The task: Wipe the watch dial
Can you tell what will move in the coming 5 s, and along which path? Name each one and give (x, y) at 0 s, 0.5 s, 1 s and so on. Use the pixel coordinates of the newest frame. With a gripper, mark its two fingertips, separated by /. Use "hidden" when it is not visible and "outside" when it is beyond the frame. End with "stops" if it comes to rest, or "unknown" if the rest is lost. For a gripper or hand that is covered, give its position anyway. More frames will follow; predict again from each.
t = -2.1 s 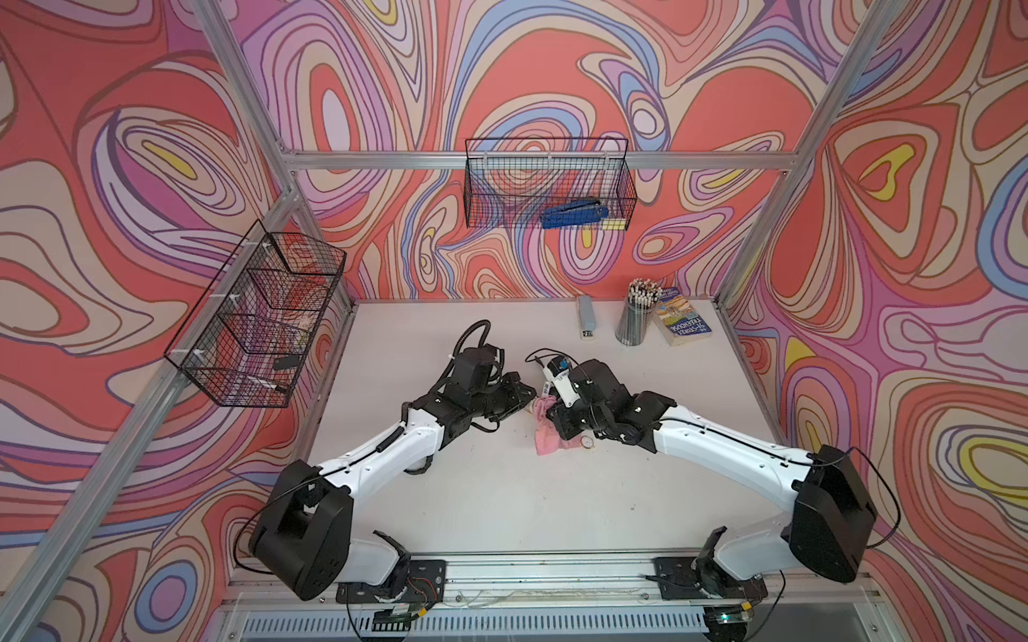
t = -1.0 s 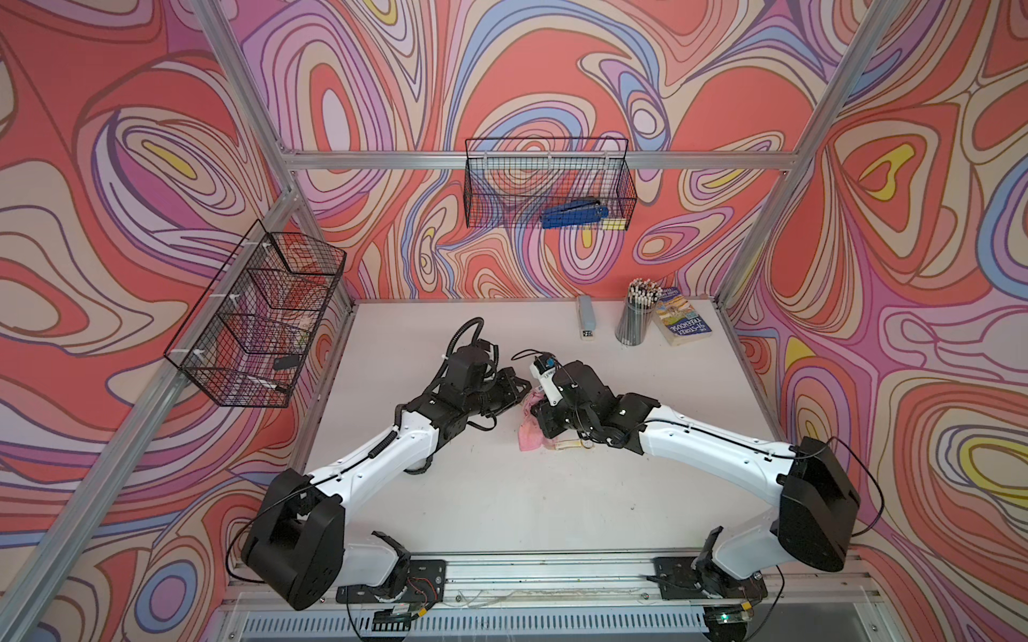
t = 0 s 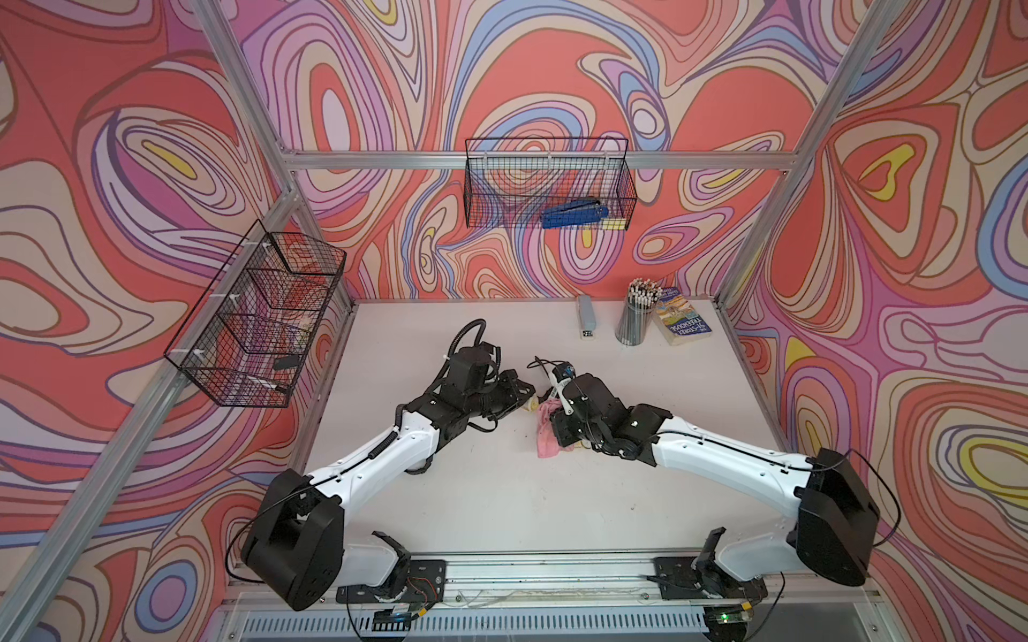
pink cloth: (551, 429) (538, 418) (534, 412) (533, 408) (530, 404) (543, 411) (554, 408) (540, 400) stops
cream watch: (535, 400) hidden hidden hidden hidden (535, 385) (537, 385) (533, 379) hidden hidden hidden
left gripper: (535, 387)/(530, 398) (534, 383)/(529, 394) (533, 379)/(528, 391) (533, 375)/(527, 389) (532, 372)/(527, 387) (537, 372)/(532, 388) (540, 371)/(535, 385) (537, 366)/(532, 380) (541, 361)/(535, 376) stops
right gripper: (549, 412)/(554, 419) (537, 399)/(541, 406) (534, 394)/(538, 400) (534, 391)/(537, 397) (532, 388)/(535, 395) (549, 392)/(553, 398) (554, 392)/(557, 398) (540, 384)/(543, 390) stops

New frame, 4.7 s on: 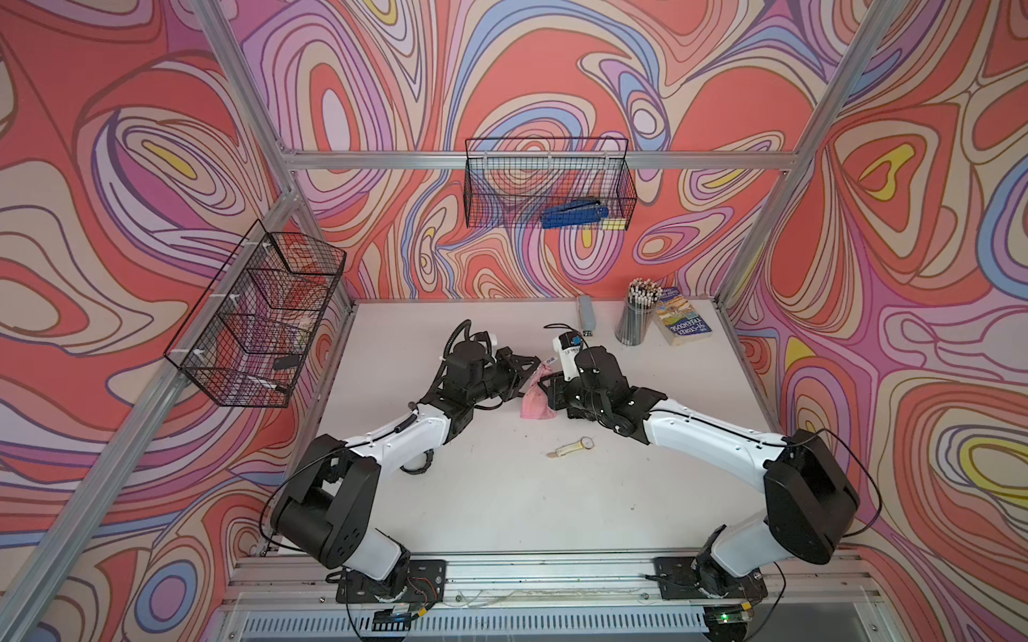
pink cloth: (537, 396) (537, 393) (547, 380) (557, 368) (560, 404) (547, 402) stops
right gripper: (540, 379)/(543, 385) (538, 377)/(541, 384) (550, 365)/(553, 372) (562, 353)/(564, 360) (559, 389)/(562, 396) (545, 386)/(549, 392) (545, 389)/(548, 396) (549, 396)/(553, 403) (546, 392)/(549, 398) stops

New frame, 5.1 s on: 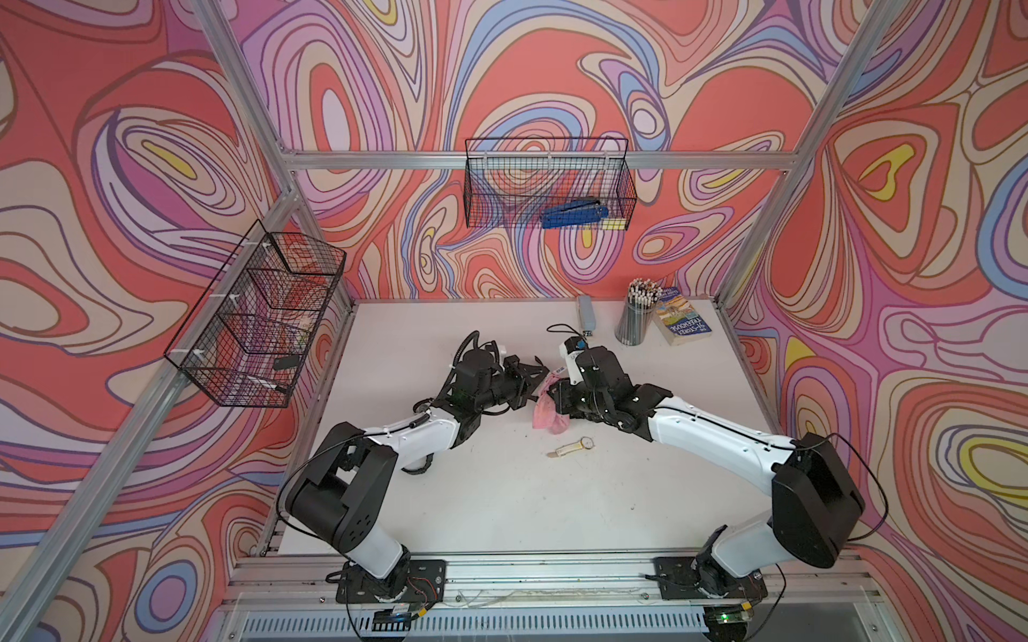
pink cloth: (549, 404) (554, 403) (553, 405) (552, 405) (552, 403) (551, 402) (557, 383) (564, 402) (568, 427) (569, 433) (561, 427)
left gripper: (548, 369)/(541, 382) (548, 371)/(541, 384) (551, 371)/(545, 384) (551, 371)/(545, 384) (549, 371)/(544, 384) (547, 371)/(542, 384) (547, 383)/(542, 395) (551, 390)/(545, 402) stops
right gripper: (548, 385)/(551, 392) (553, 382)/(556, 388) (553, 385)/(556, 392) (552, 386)/(555, 393) (552, 385)/(555, 392) (551, 384)/(554, 390) (560, 366)/(562, 373) (567, 386)/(570, 392) (569, 412)/(573, 418) (573, 417)/(577, 424) (557, 411)/(561, 417)

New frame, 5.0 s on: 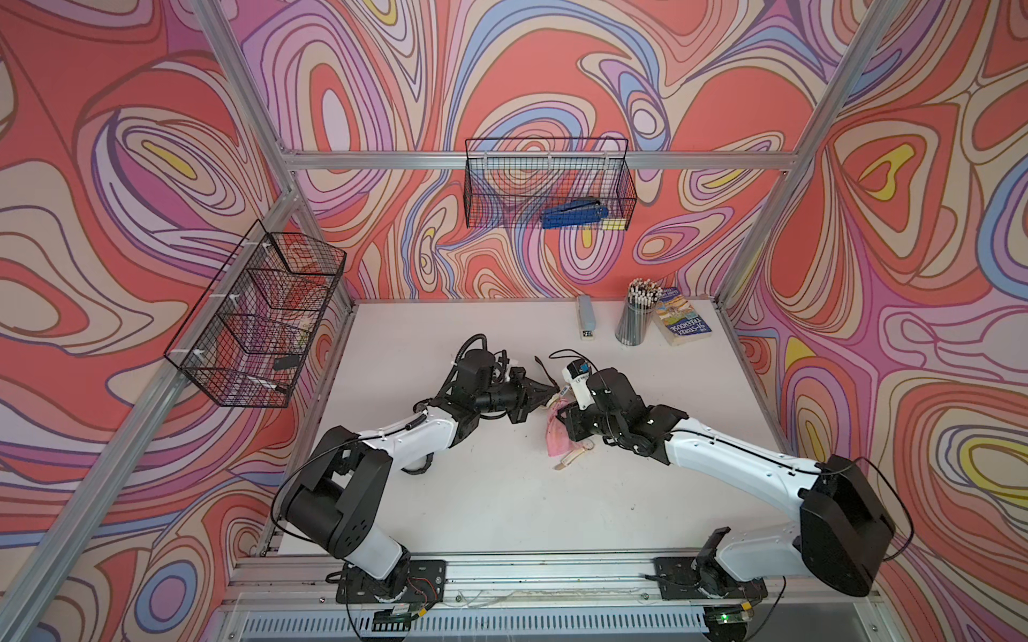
cream watch: (554, 400) (554, 400) (557, 401) (553, 401) (539, 417) (525, 433) (511, 449) stops
left gripper: (556, 388)/(549, 400) (556, 387)/(549, 400) (559, 388)/(553, 401) (554, 388)/(548, 401) (542, 404)/(532, 419) (531, 419)/(517, 438) (519, 435)/(501, 456) (462, 405)/(445, 435) (436, 386)/(422, 416) (434, 387)/(421, 413) (434, 383)/(421, 407)
right gripper: (557, 411)/(561, 417) (561, 403)/(564, 409) (572, 417)/(575, 424) (556, 408)/(559, 414) (562, 404)/(565, 410) (568, 400)/(571, 407) (573, 396)/(577, 403) (567, 399)/(571, 406) (559, 398)/(563, 405) (553, 395)/(556, 401) (549, 395)/(552, 401)

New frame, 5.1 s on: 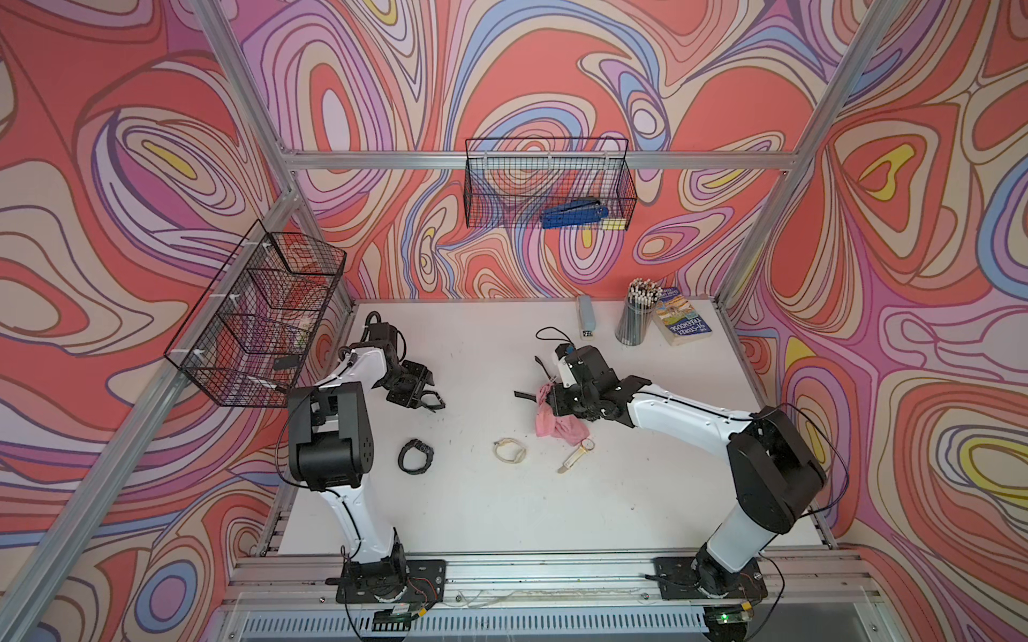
pink cloth: (557, 419) (557, 419) (557, 420) (556, 422) (553, 424) (547, 423) (528, 410) (516, 407) (514, 412) stops
black watch with greenish dial: (431, 400) (431, 400) (432, 400) (437, 402) (463, 398) (483, 396) stops
left gripper: (434, 382)/(421, 406) (433, 375)/(421, 399) (436, 389)/(427, 405) (442, 396)/(434, 407) (468, 393)/(461, 404) (488, 389)/(482, 401) (488, 393)/(482, 404) stops
right gripper: (548, 395)/(551, 401) (546, 395)/(549, 402) (546, 397)/(549, 404) (543, 400)/(547, 407) (539, 404)/(545, 409) (530, 404)/(537, 409) (513, 391)/(518, 397) (500, 392)/(505, 398) (495, 396)/(500, 403) stops

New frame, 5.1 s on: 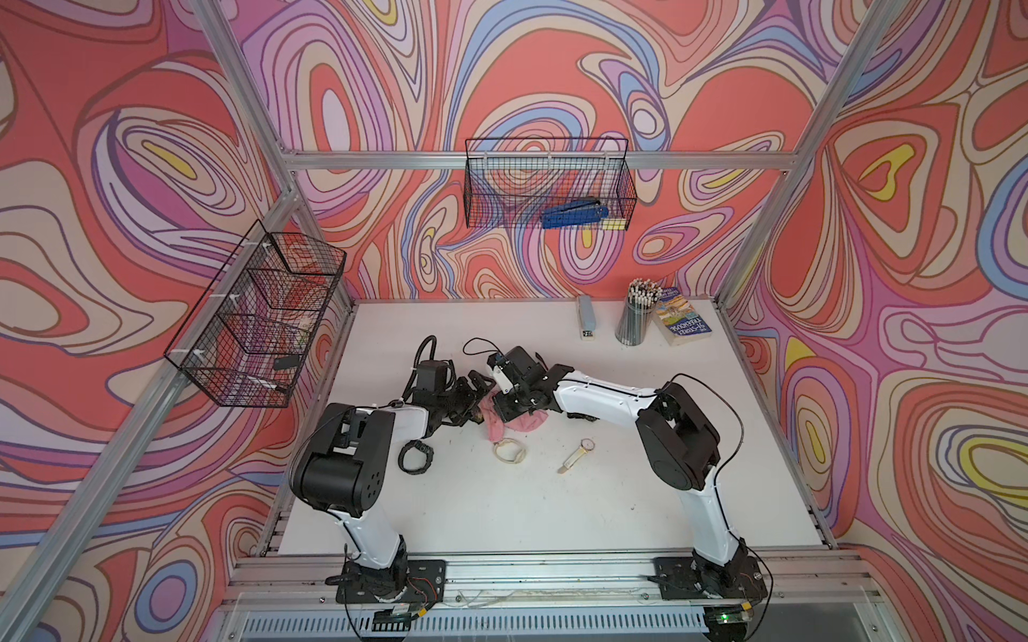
pink cloth: (511, 417) (508, 419) (506, 422) (506, 423) (504, 423) (500, 423) (486, 429) (482, 432) (479, 437) (488, 430) (490, 422)
black watch with greenish dial: (479, 396) (479, 393) (477, 401) (469, 418) (463, 425) (461, 425) (456, 420) (451, 419) (450, 419) (459, 424) (466, 429)
left gripper: (490, 387)/(482, 409) (488, 385)/(480, 406) (483, 400)/(474, 419) (481, 407)/(470, 428) (473, 401)/(461, 420) (465, 403)/(454, 418) (461, 408)/(451, 422) (456, 411)/(446, 425) (455, 412)/(445, 425) (463, 419)/(453, 429) (467, 424)/(458, 433)
right gripper: (493, 404)/(498, 411) (493, 406)/(498, 412) (490, 408)/(496, 414) (490, 409)/(496, 415) (490, 410)/(496, 417) (487, 411)/(493, 418) (467, 416)/(473, 422) (459, 421)/(466, 427) (459, 425)/(466, 432) (472, 421)/(479, 427) (477, 412)/(483, 419)

